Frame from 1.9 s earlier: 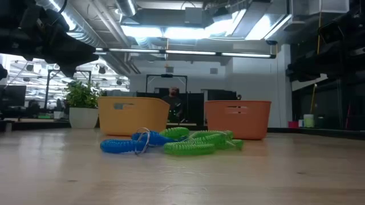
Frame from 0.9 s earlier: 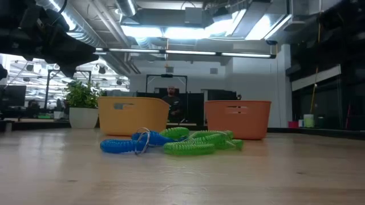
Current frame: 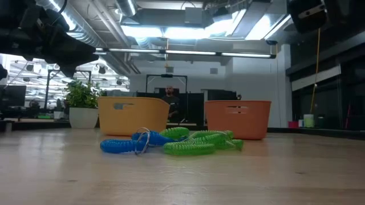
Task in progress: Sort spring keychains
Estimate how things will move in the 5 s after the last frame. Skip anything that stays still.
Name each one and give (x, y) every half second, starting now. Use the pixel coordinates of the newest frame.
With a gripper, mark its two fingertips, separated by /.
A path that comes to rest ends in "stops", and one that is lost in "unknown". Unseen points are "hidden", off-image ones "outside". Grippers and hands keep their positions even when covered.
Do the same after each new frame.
green spring keychain: (211, 137) (211, 137) (211, 137) (211, 137) (210, 137) (214, 137) (214, 137) (212, 131) (212, 121) (207, 101) (192, 52)
robot's right gripper: outside/(352, 24) outside/(351, 65) (325, 67)/(306, 67) (255, 92)/(239, 86) (219, 135)/(211, 125) (225, 144)/(218, 135) (225, 143)/(223, 141) (221, 133)/(219, 131) (213, 117)/(212, 116) (208, 100)/(206, 98) (195, 41)/(192, 41)

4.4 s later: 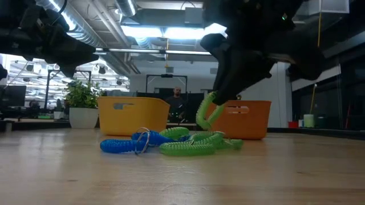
green spring keychain: (210, 111) (195, 62) (189, 13) (189, 8) (204, 31) (219, 51) (228, 56) (240, 56) (247, 60) (248, 86) hidden
robot's right gripper: (210, 104)/(208, 102) (197, 55)/(194, 54) outside (195, 4)/(194, 3) (199, 28)/(198, 27) (225, 49)/(224, 49) (230, 55)/(230, 54) (242, 53)/(241, 52) (252, 56)/(252, 56) (248, 84)/(248, 83) (241, 94)/(241, 93)

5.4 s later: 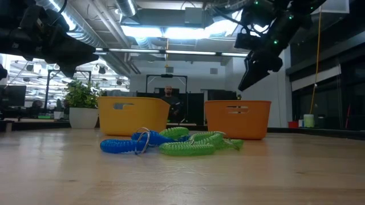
green spring keychain: (222, 144) (222, 144) (222, 144) (222, 144) (222, 144) (222, 144) (222, 144) (221, 144) (236, 143) (255, 142) (260, 135)
green spring keychain: (203, 141) (203, 141) (203, 141) (203, 141) (203, 141) (203, 141) (203, 141) (203, 141) (222, 140) (245, 140) (254, 140)
robot's right gripper: (238, 92)/(238, 91) (236, 83)/(233, 86) (237, 59)/(228, 64) (273, 34)/(253, 41) (295, 39)/(268, 45) (264, 126)/(241, 118) (244, 134)/(226, 127) (233, 155)/(217, 150) (227, 154)/(226, 154) (261, 154)/(260, 154) (250, 138)/(249, 138)

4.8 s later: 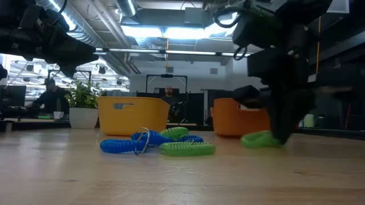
green spring keychain: (266, 141) (251, 126) (236, 111) (221, 97) (206, 74) (192, 51) (203, 67) (215, 79) (228, 91) (239, 103) (245, 112)
green spring keychain: (259, 140) (245, 141) (230, 143) (215, 144) stops
robot's right gripper: (270, 147)/(269, 147) (248, 134)/(247, 133) (234, 118)/(232, 118) (220, 94)/(218, 94) (198, 51)/(197, 50) (188, 42)/(188, 41) (201, 67)/(201, 67) (213, 80)/(213, 80) (224, 86)/(223, 86) (237, 105)/(236, 105) (239, 115)/(239, 115)

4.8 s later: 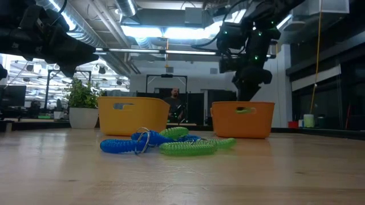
robot's right gripper: (238, 112)/(237, 112) (236, 115)/(236, 115) (237, 115)/(236, 115) (242, 117)/(240, 115) (235, 107)/(234, 106) (230, 96)/(226, 98) (228, 81)/(219, 81) (232, 60)/(219, 62) (230, 78)/(217, 79) (239, 132)/(225, 131) (223, 161)/(209, 156)

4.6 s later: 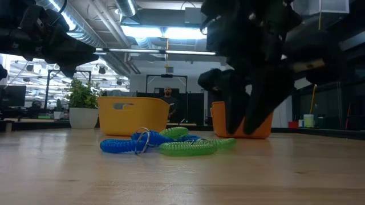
green spring keychain: (215, 144) (217, 143) (220, 142) (222, 140) (213, 108) (192, 46) (179, 17) (171, 25) (185, 46) (209, 57) (227, 77)
robot's right gripper: (239, 139)/(224, 137) (223, 161)/(209, 157) (222, 164)/(220, 164) (224, 134)/(223, 134) (221, 115)/(220, 115) (197, 34)/(196, 34) (183, 2)/(182, 3) (173, 20)/(173, 21) (189, 40)/(189, 41) (215, 51)/(215, 51) (229, 77)/(229, 77)

